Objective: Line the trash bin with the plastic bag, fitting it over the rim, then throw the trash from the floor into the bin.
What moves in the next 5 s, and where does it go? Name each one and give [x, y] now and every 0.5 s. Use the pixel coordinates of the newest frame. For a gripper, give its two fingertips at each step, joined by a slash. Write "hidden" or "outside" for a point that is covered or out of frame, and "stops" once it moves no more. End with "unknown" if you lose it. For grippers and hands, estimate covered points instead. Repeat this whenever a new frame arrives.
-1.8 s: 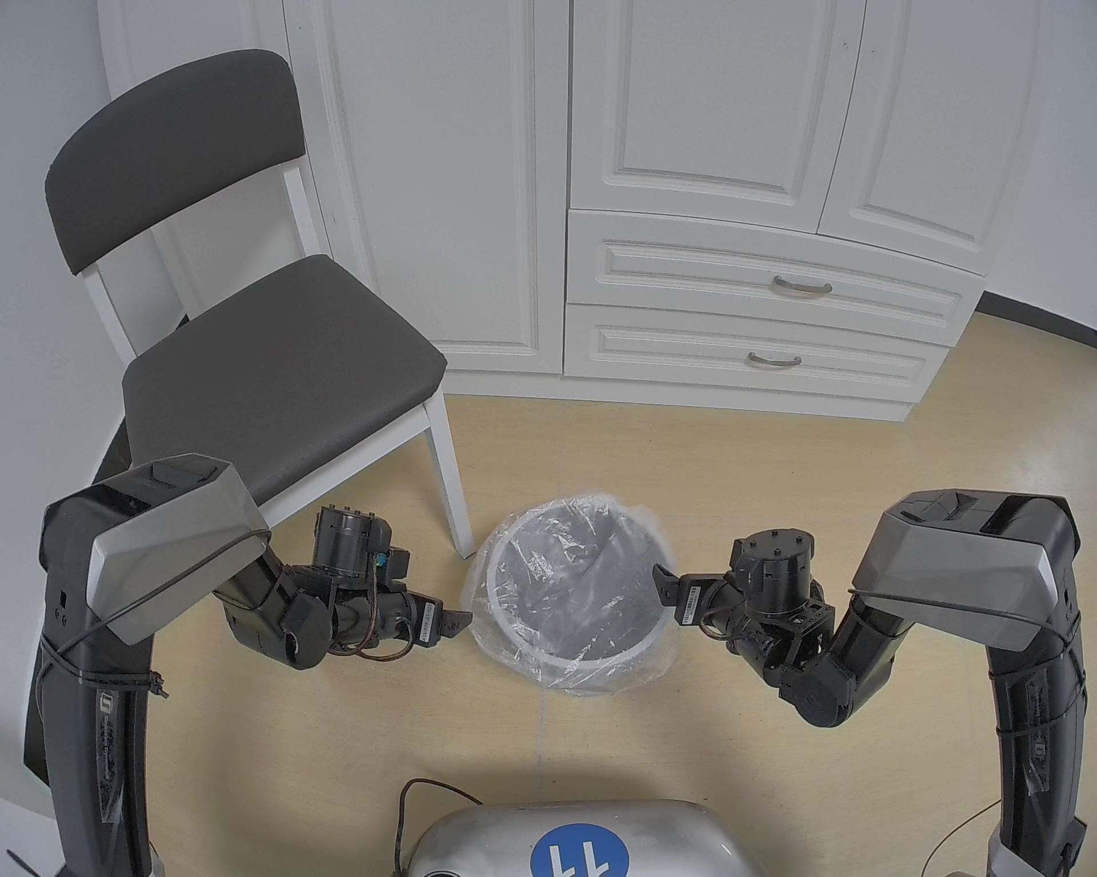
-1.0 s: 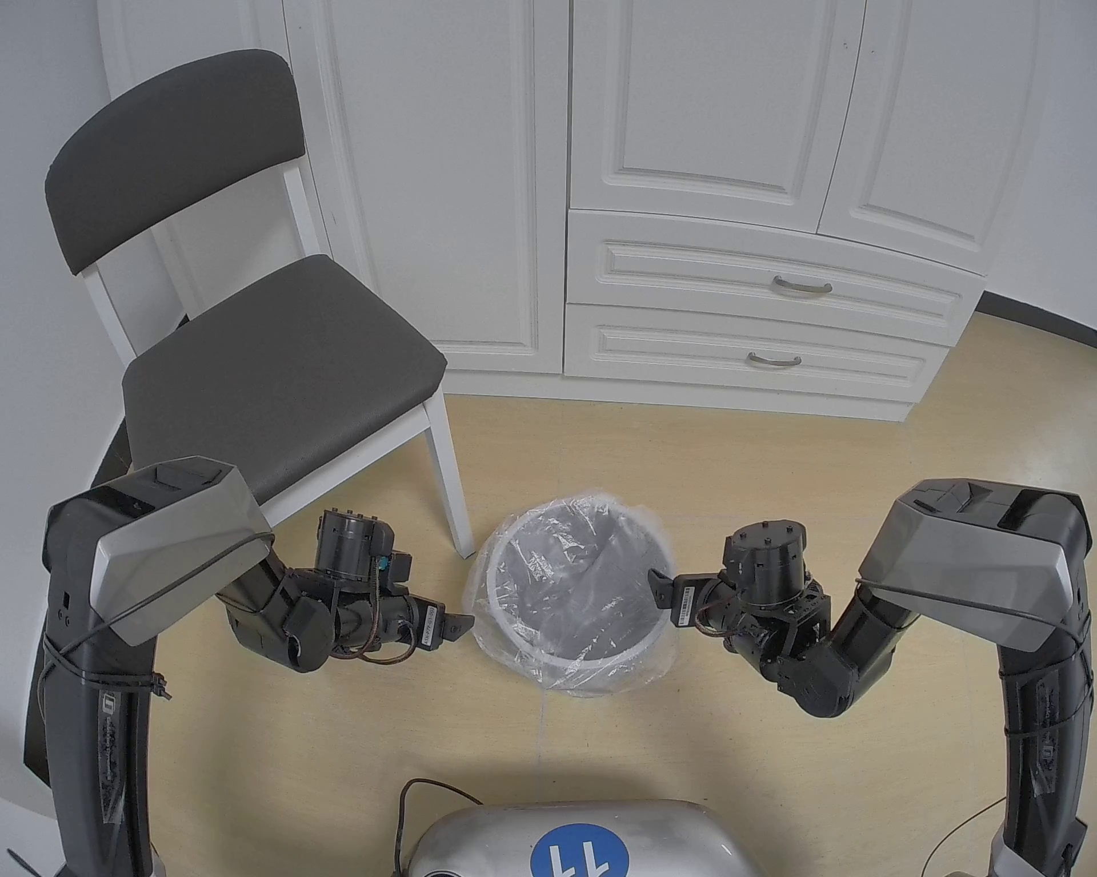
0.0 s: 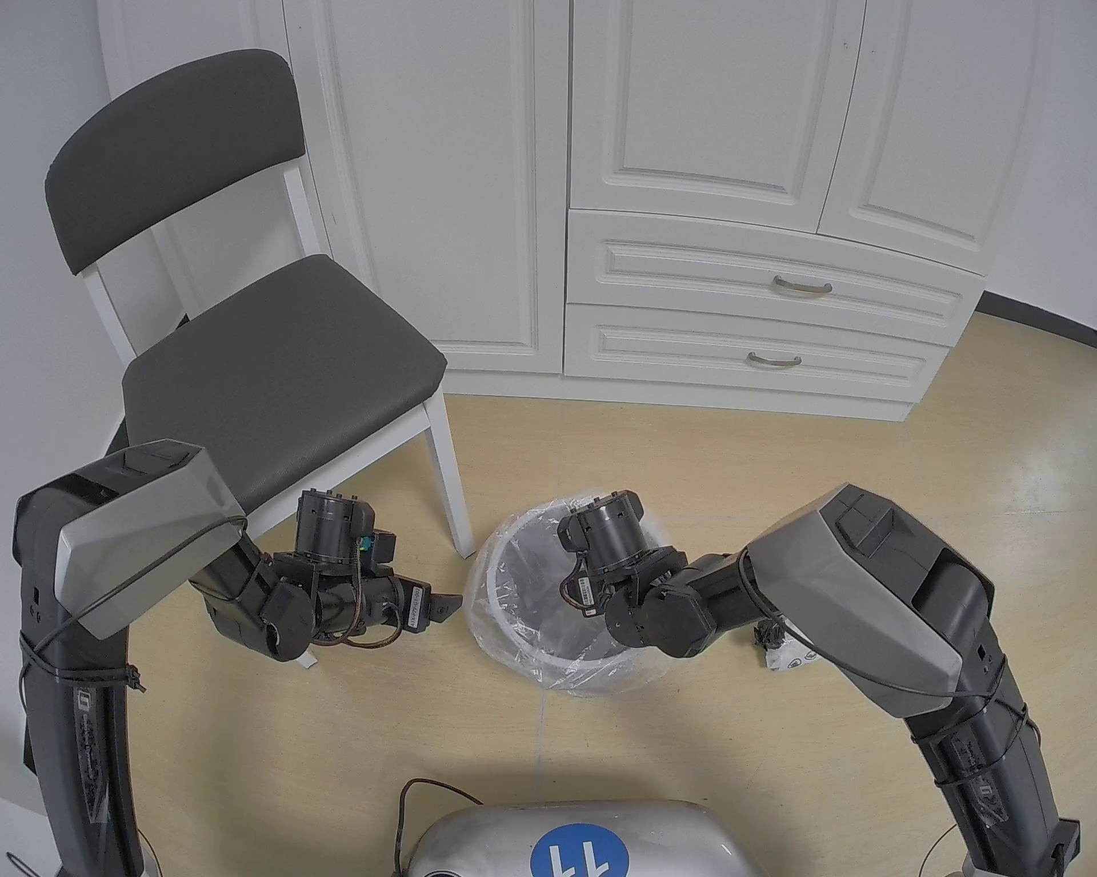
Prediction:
robot's right gripper: [588, 574]/[665, 555] [623, 601]/[699, 575] [628, 587]/[708, 579] [628, 572]/[706, 579] [624, 588]/[699, 595] [633, 612]/[707, 615] [642, 614]/[715, 617] [644, 602]/[719, 603] [686, 582]/[758, 585] [672, 590]/[738, 598] [654, 604]/[717, 620]

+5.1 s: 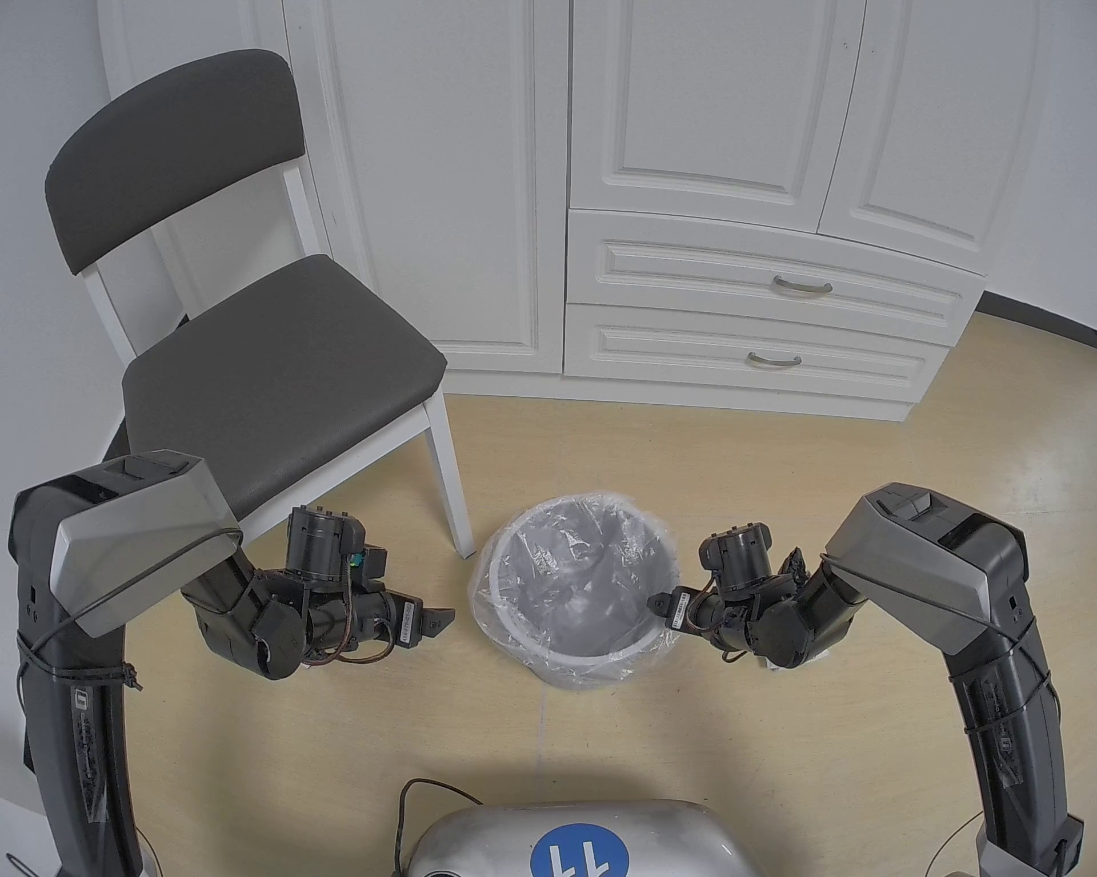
robot's left gripper: [381, 591]/[451, 611] [376, 589]/[445, 608] [374, 586]/[443, 604] [375, 587]/[443, 606] [374, 583]/[443, 602] [374, 584]/[443, 602] [381, 588]/[450, 608] [415, 589]/[487, 611] [442, 596]/[517, 611] [439, 605]/[513, 620] [417, 613]/[489, 633]
robot's right gripper: [653, 603]/[716, 619] [662, 572]/[726, 591] [624, 577]/[691, 596] [626, 557]/[690, 580] [653, 563]/[717, 582] [648, 590]/[718, 599] [612, 628]/[685, 633] [559, 616]/[633, 628] [561, 632]/[637, 640] [574, 644]/[652, 645] [609, 607]/[685, 611]

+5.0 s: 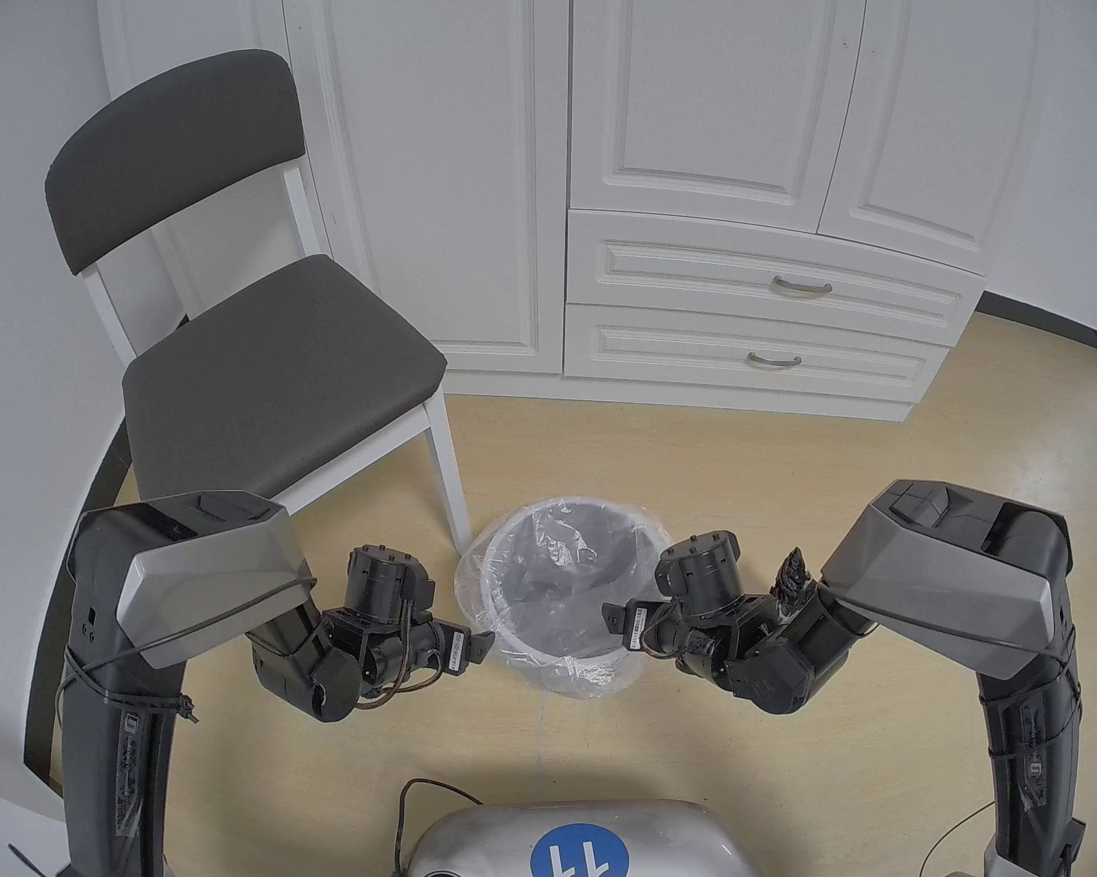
robot's left gripper: [417, 613]/[489, 633] [412, 615]/[481, 634] [422, 624]/[491, 636] [428, 621]/[496, 632] [427, 623]/[496, 635] [431, 622]/[500, 634] [429, 628]/[499, 651] [410, 614]/[483, 650] [287, 586]/[364, 626] [167, 554]/[245, 580] [136, 531]/[218, 567]
robot's right gripper: [609, 607]/[685, 611] [632, 591]/[706, 598] [640, 582]/[711, 590] [613, 581]/[682, 597] [637, 616]/[710, 622] [631, 606]/[706, 613] [619, 607]/[700, 608] [677, 605]/[759, 572] [784, 568]/[861, 529] [891, 552]/[970, 509] [946, 578]/[1023, 533]

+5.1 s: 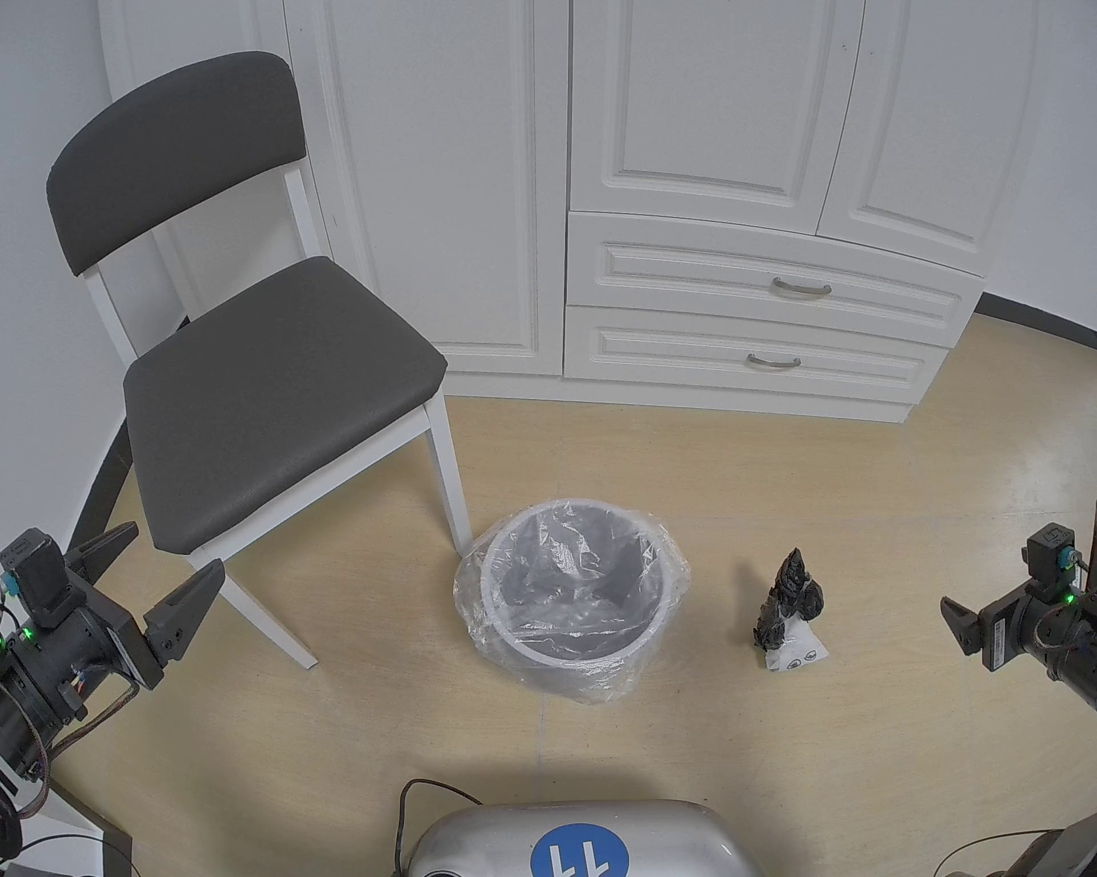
crumpled black wrapper with white label: [790, 613] [790, 613] [790, 613] [790, 613] [790, 613] [794, 611] [805, 605] [815, 599] [852, 531] [851, 426] [796, 382]
robot's left gripper: [134, 528]/[216, 564] [124, 512]/[206, 547] [119, 503]/[200, 536] [113, 499]/[193, 529] [116, 503]/[196, 530] [120, 510]/[200, 536] [121, 509]/[201, 536] [119, 508]/[199, 534] [106, 496]/[186, 522] [87, 474]/[166, 502] [76, 463]/[154, 491]
robot's right gripper: [948, 599]/[1024, 552] [898, 531]/[970, 526] [845, 542]/[909, 550] [795, 579]/[855, 581] [769, 581]/[824, 589] [769, 581]/[821, 595] [771, 596]/[816, 606] [802, 595]/[806, 596] [854, 524]/[858, 523] [859, 415]/[865, 414] [804, 301]/[811, 303]

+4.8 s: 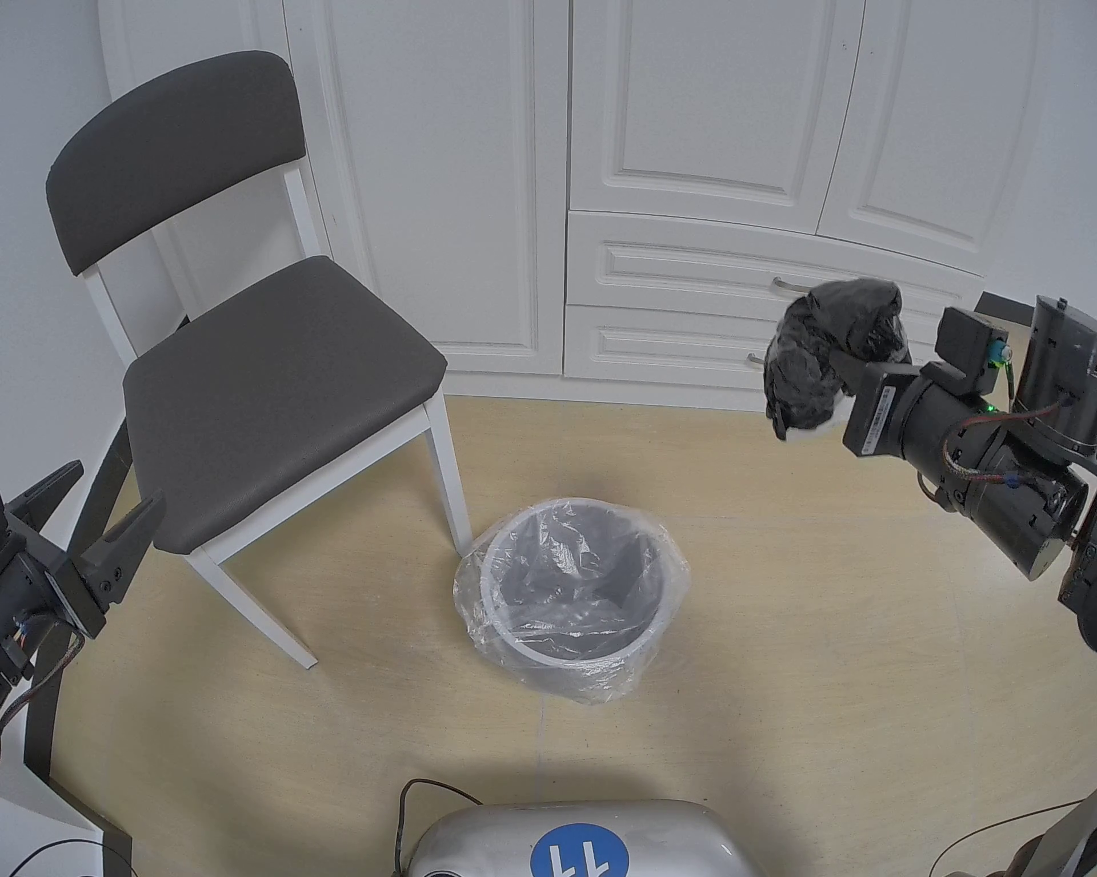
crumpled black wrapper with white label: [830, 356] [747, 420] [664, 483] [581, 546] [574, 568] [568, 589] [562, 603] [560, 601] [559, 598] stops
robot's left gripper: [78, 467]/[157, 495] [67, 448]/[143, 473] [54, 442]/[128, 466] [54, 446]/[129, 471] [54, 446]/[129, 471] [51, 442]/[126, 467] [54, 444]/[129, 470] [43, 435]/[117, 460] [42, 439]/[116, 465] [45, 445]/[120, 472] [54, 467]/[129, 497]
robot's right gripper: [835, 352]/[841, 352] [728, 362]/[735, 362] [655, 449]/[663, 448] [585, 540]/[591, 539] [560, 584]/[565, 584] [565, 606]/[570, 606] [566, 598]/[571, 598] [564, 595]/[568, 596] [564, 590]/[568, 591] [537, 587]/[596, 598] [534, 587]/[603, 597]

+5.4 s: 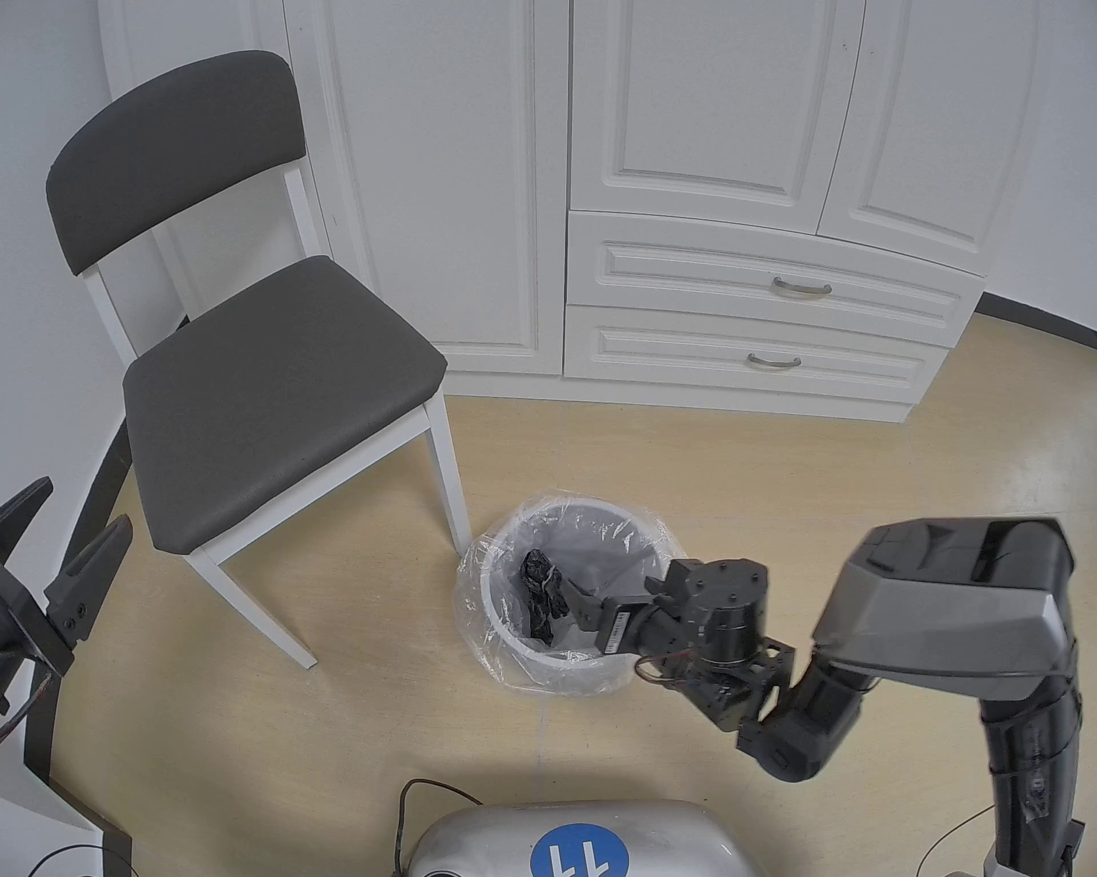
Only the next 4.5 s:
robot's left gripper: [47, 484]/[122, 519] [28, 510]/[94, 576] outside/[2, 585] outside outside outside [2, 701]/[61, 714] [26, 723]/[91, 738] [52, 730]/[123, 762] [76, 745]/[158, 796]
robot's right gripper: [570, 581]/[648, 581] [783, 467]/[864, 465] [1025, 382]/[1082, 405] outside outside outside outside [1055, 712]/outside [1037, 730]/[1090, 697] [1023, 745]/[1081, 706]

